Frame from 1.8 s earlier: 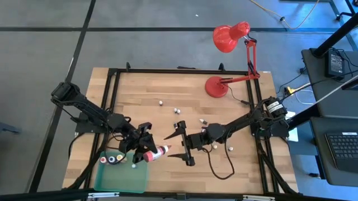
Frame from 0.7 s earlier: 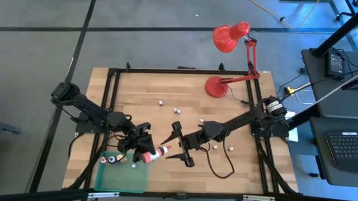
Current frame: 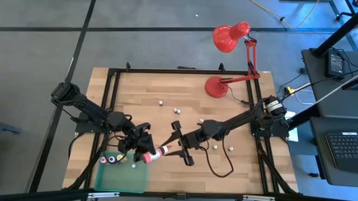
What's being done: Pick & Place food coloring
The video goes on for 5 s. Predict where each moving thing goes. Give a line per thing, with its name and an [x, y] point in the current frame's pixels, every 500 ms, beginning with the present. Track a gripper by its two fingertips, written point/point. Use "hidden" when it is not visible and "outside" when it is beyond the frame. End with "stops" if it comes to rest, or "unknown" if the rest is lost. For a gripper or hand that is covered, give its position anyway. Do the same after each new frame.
pink food coloring bottle: [156, 154] [156, 152] [156, 152] [165, 148] [173, 144] hidden hidden hidden hidden hidden hidden
robot's left gripper: [155, 154]/[154, 159] [156, 152]/[155, 157] [156, 152]/[155, 157] [169, 140]/[165, 152] [169, 131]/[166, 142] [162, 116]/[164, 127] [159, 117]/[161, 127] stops
robot's right gripper: [164, 156]/[161, 147] [164, 154]/[161, 148] [163, 154]/[161, 147] [163, 154]/[161, 147] [176, 146]/[174, 140] [189, 139]/[188, 133] [191, 146]/[188, 141] [205, 149]/[204, 144] [212, 153]/[212, 148] stops

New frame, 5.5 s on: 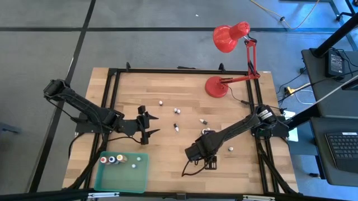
pink food coloring bottle: hidden hidden hidden hidden [209, 155] [209, 155] [209, 155] [209, 154] [209, 154] [209, 154] [192, 148]
robot's right gripper: [211, 157]/[212, 149] [211, 158]/[211, 148] [212, 158]/[213, 148] [209, 157]/[209, 147] [213, 163]/[215, 153] [215, 171]/[219, 161] [211, 168]/[216, 159] [208, 162]/[213, 154] [206, 157]/[211, 149] [206, 155]/[208, 151] [199, 153]/[201, 150]

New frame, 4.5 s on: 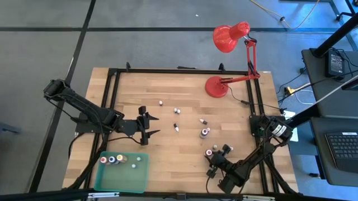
pink food coloring bottle: [209, 154] [192, 148] [176, 143] [166, 141] [165, 142] [166, 143] [166, 144] [166, 144] [166, 144] hidden hidden
robot's left gripper: [159, 120]/[160, 130] [160, 120]/[161, 130] [160, 120]/[161, 130] [160, 120]/[161, 130] [160, 120]/[161, 130] [160, 120]/[161, 130] [160, 120]/[161, 130] [161, 125]/[161, 135] [163, 131]/[161, 142] [169, 138]/[167, 149] [168, 138]/[166, 147]
robot's right gripper: [206, 155]/[208, 151] [199, 153]/[201, 150] [172, 149]/[173, 145] [164, 145]/[164, 140] [164, 145]/[165, 141] [165, 147]/[165, 142] [166, 149]/[166, 141] [177, 153]/[177, 146] [182, 156]/[181, 148] stops

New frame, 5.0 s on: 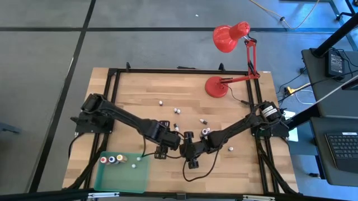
robot's left gripper: [168, 138]/[166, 147] [167, 139]/[166, 149] [167, 139]/[166, 149] [167, 141]/[166, 148] [166, 142]/[165, 146] [156, 139]/[157, 144] [137, 148]/[139, 152] [129, 156]/[131, 160] [129, 157]/[132, 161] [131, 159]/[134, 163] [132, 157]/[135, 162]

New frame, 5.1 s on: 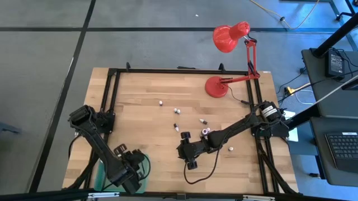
robot's left gripper: [133, 157]/[135, 162] [131, 156]/[134, 162] [127, 151]/[130, 157] [140, 137]/[143, 144] [146, 137]/[148, 145] [157, 136]/[155, 142] [156, 137]/[153, 144] stops
robot's right gripper: [179, 157]/[177, 149] [179, 157]/[177, 149] [179, 157]/[177, 149] [177, 157]/[176, 149] [176, 156]/[175, 148] [177, 156]/[176, 148] [198, 168]/[198, 159] [213, 153]/[216, 145] [225, 148]/[229, 143] [229, 150]/[234, 147] [228, 151]/[234, 147]

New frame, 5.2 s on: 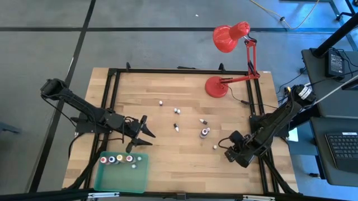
robot's right gripper: [228, 151]/[233, 147] [229, 150]/[232, 148] [230, 149]/[232, 148] [217, 137]/[218, 135] [180, 138]/[180, 136] [171, 147]/[171, 145] [168, 148]/[168, 146] [168, 148]/[168, 146] [168, 149]/[168, 145] [171, 150]/[171, 145] [185, 161]/[184, 156]

